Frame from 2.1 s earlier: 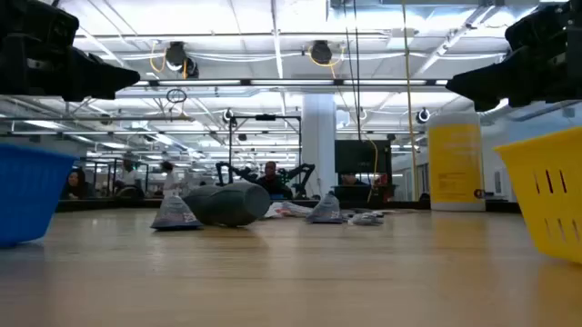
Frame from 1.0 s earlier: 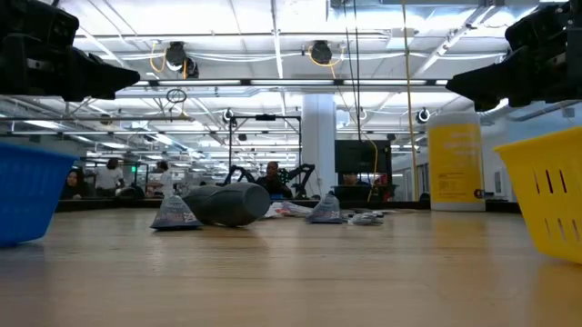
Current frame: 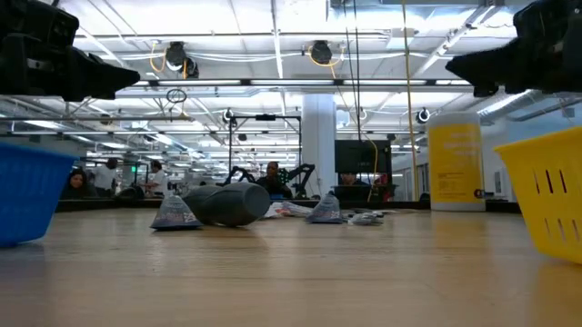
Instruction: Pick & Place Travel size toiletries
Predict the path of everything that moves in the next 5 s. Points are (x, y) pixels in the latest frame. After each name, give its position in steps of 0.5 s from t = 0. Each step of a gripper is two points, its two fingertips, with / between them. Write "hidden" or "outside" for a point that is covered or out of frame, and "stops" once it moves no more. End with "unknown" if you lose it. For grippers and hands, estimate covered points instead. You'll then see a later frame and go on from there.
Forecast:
dark blue toothpaste tube: (326, 210) (326, 210) (326, 210) (326, 210) (326, 210) (315, 196) (300, 144) (387, 70) hidden hidden hidden
black comb in clear wrapper: (364, 220) (364, 220) (364, 220) (364, 220) (364, 220) (346, 219) (338, 219) stops
black comb in clear wrapper: (362, 214) (362, 214) (362, 214) (362, 214) (362, 214) (377, 215) (389, 216) stops
robot's left gripper: (141, 74)/(139, 74) (141, 74)/(139, 74) (141, 74)/(139, 74) (141, 65)/(139, 65) (141, 64)/(139, 62) (141, 63)/(139, 61) (140, 53)/(139, 52) (139, 83)/(137, 81) (139, 96)/(138, 95) (140, 95)/(138, 94) (136, 21)/(134, 19)
robot's right gripper: (454, 87)/(449, 91) (441, 117)/(437, 126) (381, 131)/(373, 137) (308, 165)/(293, 162) (338, 211)/(313, 203) (324, 226)/(308, 220) (309, 155)/(305, 153) (477, 40)/(490, 52) outside outside outside

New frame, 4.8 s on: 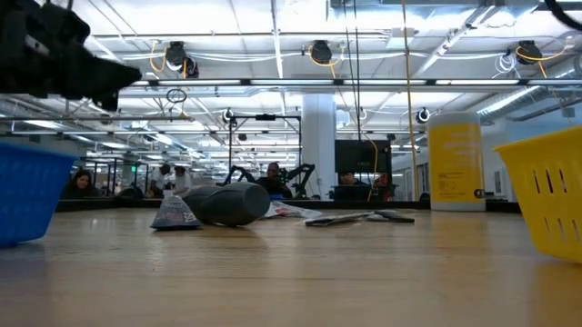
dark gray travel bottle: (204, 203) (204, 203) (204, 203) (203, 203) (199, 200) (160, 165) (22, 38) hidden hidden hidden hidden
robot's left gripper: (143, 69)/(141, 68) (149, 16)/(147, 15) (216, 96)/(216, 96) (222, 164)/(208, 163) (215, 207)/(199, 215) (198, 169)/(195, 171) outside outside outside outside (105, 67)/(122, 36)
robot's right gripper: outside (389, 39)/(397, 76) (300, 115)/(301, 123) (291, 160)/(291, 163) (301, 173)/(299, 177) (301, 171)/(299, 175) (300, 167)/(298, 172) (298, 129)/(296, 136) (294, 124)/(293, 131) (294, 124)/(293, 132) (296, 133)/(294, 140)

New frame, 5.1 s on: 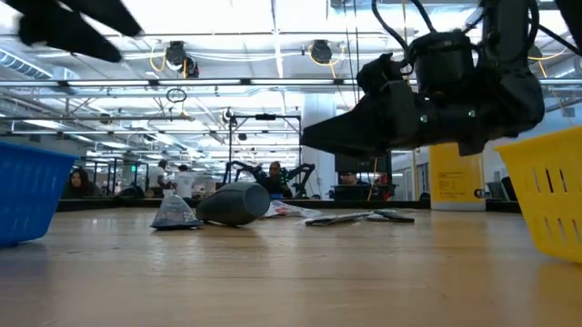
black comb in clear wrapper: (338, 219) (338, 219) (338, 219) (336, 219) (321, 212) (347, 209) (348, 132) hidden hidden hidden hidden
robot's left gripper: (132, 64)/(149, 45) (234, 118)/(246, 106) (308, 153)/(316, 141) (313, 216)/(314, 216) (324, 224)/(325, 224) (329, 221)/(329, 221) (293, 156)/(293, 156) (295, 127)/(296, 127) (310, 129)/(312, 129) (314, 130)/(315, 131) (304, 134)/(305, 135)
robot's right gripper: (302, 142)/(300, 148) (368, 161)/(356, 160) (366, 221)/(346, 199) (347, 233)/(329, 205) (333, 220)/(320, 194) (341, 228)/(336, 220) (345, 194)/(344, 193) (465, 9)/(464, 10) outside outside (374, 61)/(365, 94)

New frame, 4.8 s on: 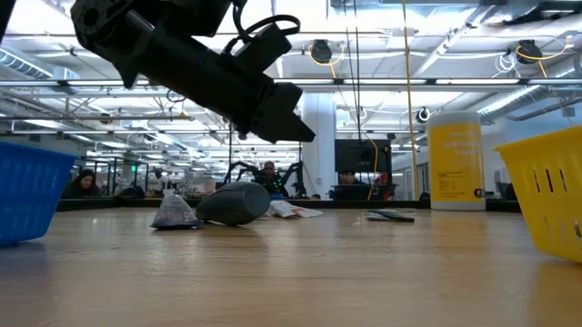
white travel tube: hidden hidden hidden hidden hidden hidden (191, 65) (14, 50) hidden hidden hidden
robot's left gripper: (312, 133)/(314, 133) (292, 145)/(293, 146) (265, 150)/(267, 150) (268, 175)/(258, 180) (251, 212)/(239, 218) (232, 211)/(230, 212) (199, 70)/(200, 66) outside outside (153, 114)/(172, 103) (197, 159)/(179, 161)
robot's right gripper: outside (345, 151)/(344, 153) (364, 151)/(368, 157) (363, 155)/(369, 160) (358, 180)/(362, 184) (359, 192)/(361, 196) (357, 186)/(359, 190) (345, 166)/(349, 171) (337, 158)/(341, 164) (338, 168)/(340, 172) (359, 196)/(354, 203)

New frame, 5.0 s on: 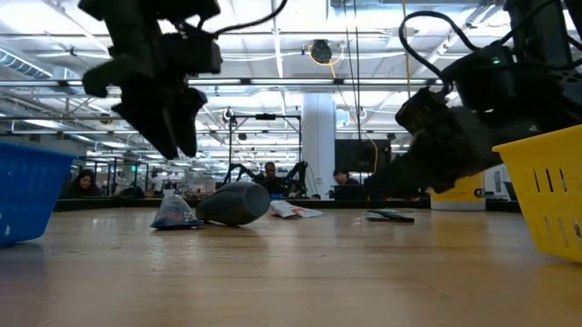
dark blue toothpaste tube: (175, 213) (175, 213) (177, 217) (180, 220) (189, 219) (200, 198) (247, 114) (270, 78) (277, 74) (316, 64) (400, 45)
blue plastic basket: (28, 193) (28, 193) (22, 191) (17, 190) stops
robot's left gripper: (197, 159)/(179, 161) (183, 202)/(151, 209) (190, 217)/(156, 227) (202, 211)/(159, 221) (192, 225)/(156, 236) (174, 215)/(161, 218) (203, 131)/(196, 121) (245, 100)/(241, 82) (251, 94)/(247, 73) (268, 77)/(261, 52) (271, 83)/(274, 63)
robot's right gripper: (359, 196)/(354, 203) (365, 175)/(358, 185) (354, 146)/(347, 157) (350, 140)/(342, 151) (349, 123)/(341, 134) (343, 121)/(331, 125) (325, 117)/(307, 101) (295, 80)/(288, 51) (295, 85)/(286, 62) (294, 87)/(293, 85) (405, 43)/(404, 43)

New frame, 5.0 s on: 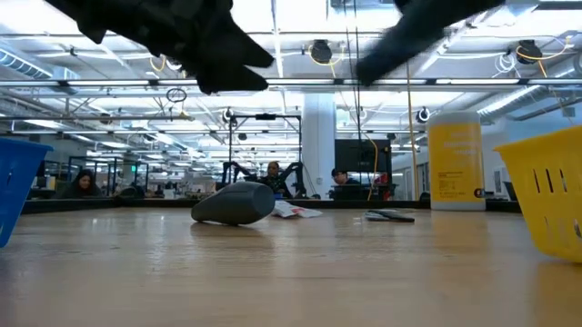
black comb in clear wrapper: (389, 216) (389, 216) (389, 216) (389, 216) (389, 216) (389, 216) (384, 216) (377, 215) stops
robot's left gripper: (271, 83)/(274, 63) (293, 95)/(302, 83) (295, 89)/(305, 77) (295, 91)/(304, 79) (302, 114)/(310, 106) (348, 179)/(359, 176) (365, 213)/(375, 209) (367, 213)/(374, 210) (376, 206)/(377, 205) stops
robot's right gripper: (405, 43)/(404, 43) outside outside outside (401, 133)/(397, 141) (401, 210)/(396, 204) (393, 226)/(386, 214) (383, 222)/(369, 198) (393, 222)/(375, 198) (404, 229)/(390, 210) (394, 217)/(385, 204)

